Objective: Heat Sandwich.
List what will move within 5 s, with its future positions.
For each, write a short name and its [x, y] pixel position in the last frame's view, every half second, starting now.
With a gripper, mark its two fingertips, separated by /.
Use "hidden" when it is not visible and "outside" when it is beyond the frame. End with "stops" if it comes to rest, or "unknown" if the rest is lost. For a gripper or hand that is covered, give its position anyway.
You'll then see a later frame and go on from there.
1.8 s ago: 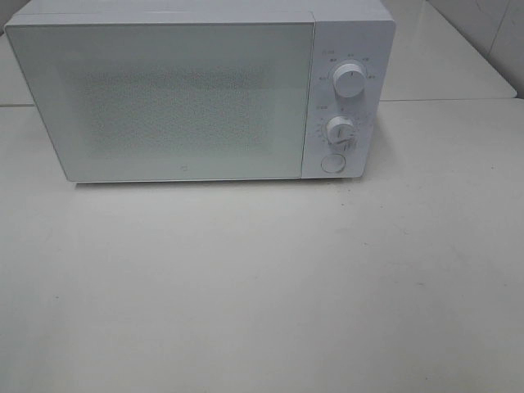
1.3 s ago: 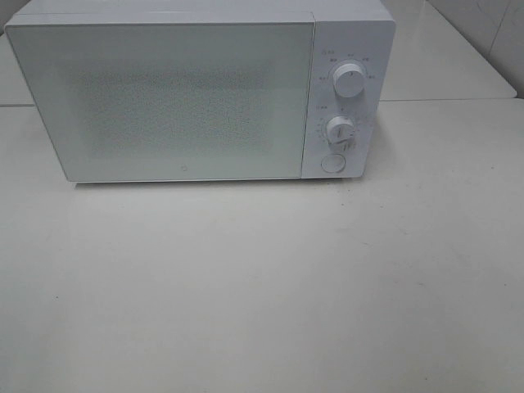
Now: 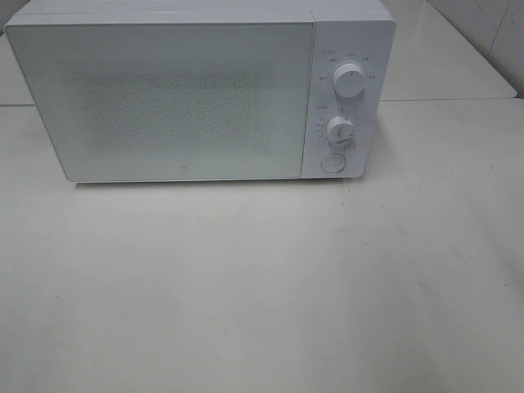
black robot gripper: outside outside outside outside outside outside [397, 184]/[402, 185] [398, 183]/[401, 186] [399, 183]/[401, 188] [397, 185]/[397, 190] [383, 187]/[382, 191]

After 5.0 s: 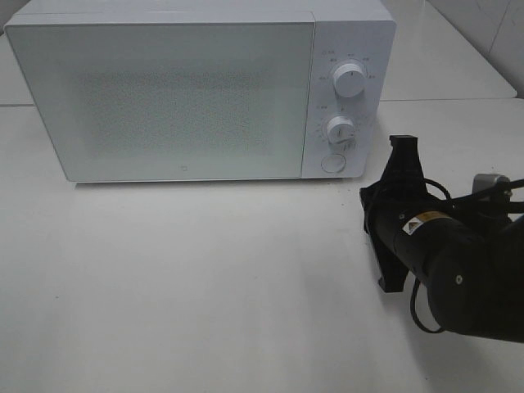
white microwave door: [172, 102] [172, 102] [172, 102] [172, 102] [172, 102] [172, 102] [161, 118] [119, 167] [90, 192] stops
black robot gripper: [382, 187]/[381, 192] [357, 168]/[357, 173] [350, 166]/[350, 170] [343, 163]/[343, 168] [337, 161]/[337, 165] [335, 160]/[335, 164] [331, 160]/[331, 164] [330, 160]/[330, 165] [332, 160]/[332, 164] [336, 163]/[336, 167] [350, 183]/[350, 187]

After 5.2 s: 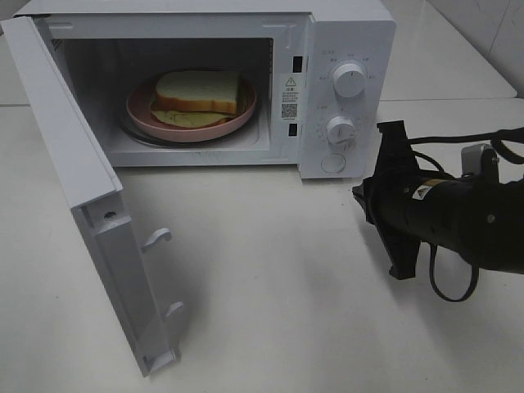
black robot gripper: [355, 189]/[355, 193] [330, 172]/[337, 209] [326, 161]/[324, 215] [344, 167]/[319, 212] [364, 161]/[344, 222] [371, 150]/[361, 228] [358, 136]/[352, 224] [325, 126]/[322, 208] [281, 117]/[279, 182] [243, 111]/[241, 161] [231, 113]/[227, 158]

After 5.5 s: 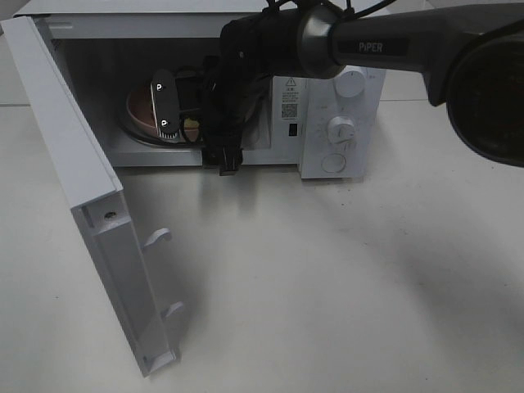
pink plate: [192, 107] [196, 106] [201, 105] [202, 105] [200, 108] [191, 113] [189, 118] [211, 135] [252, 154] [297, 167] [364, 198]
sandwich: [197, 98] [203, 98] [208, 97] [208, 98] [208, 100] [201, 104] [204, 108] [228, 125] [269, 143] [315, 155] [380, 185]
black robot gripper: [219, 115]/[213, 154] [219, 121]/[216, 145] [219, 127]/[219, 135] [220, 128]/[219, 136] [220, 131]/[219, 139] [220, 135]/[220, 143] [232, 143]/[232, 151] [261, 162]/[261, 170] [308, 186]/[308, 195] [346, 225]/[352, 241] [407, 271]/[415, 288]

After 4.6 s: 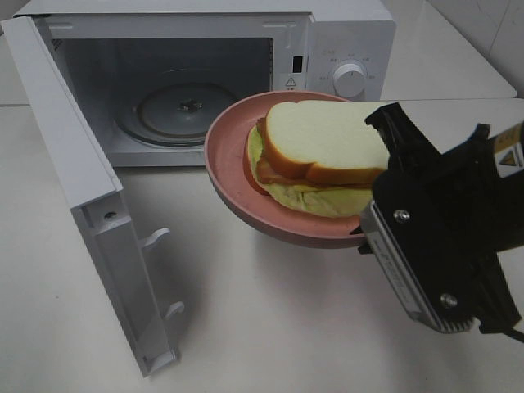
pink plate: [305, 170] [379, 205] [445, 211] [512, 205] [516, 208] [520, 212] [522, 214] [522, 217] [522, 227] hidden hidden
sandwich: [324, 157] [394, 192] [459, 199] [522, 195] hidden hidden hidden hidden hidden hidden hidden
black robot gripper: [354, 233]/[360, 250] [421, 280]/[429, 297] [473, 287]/[479, 304] [522, 278]/[522, 295] [522, 273]/[522, 287] [522, 267]/[522, 280] [521, 260]/[522, 272] [512, 252]/[514, 264] [522, 254]/[522, 265] [522, 263]/[522, 275] [522, 273]/[522, 284]

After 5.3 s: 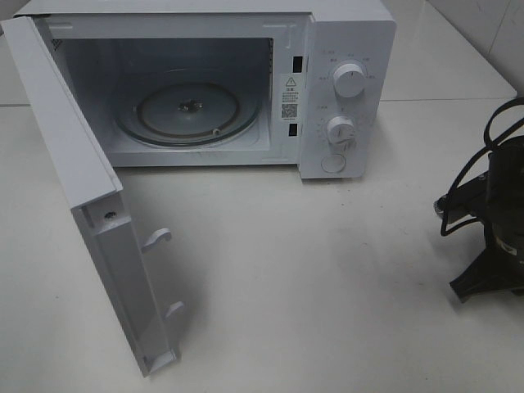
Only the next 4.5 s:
black robot gripper: [522, 278]/[522, 289] [522, 248]/[516, 280] [522, 224]/[504, 263] [522, 221]/[506, 259] outside outside outside outside outside outside

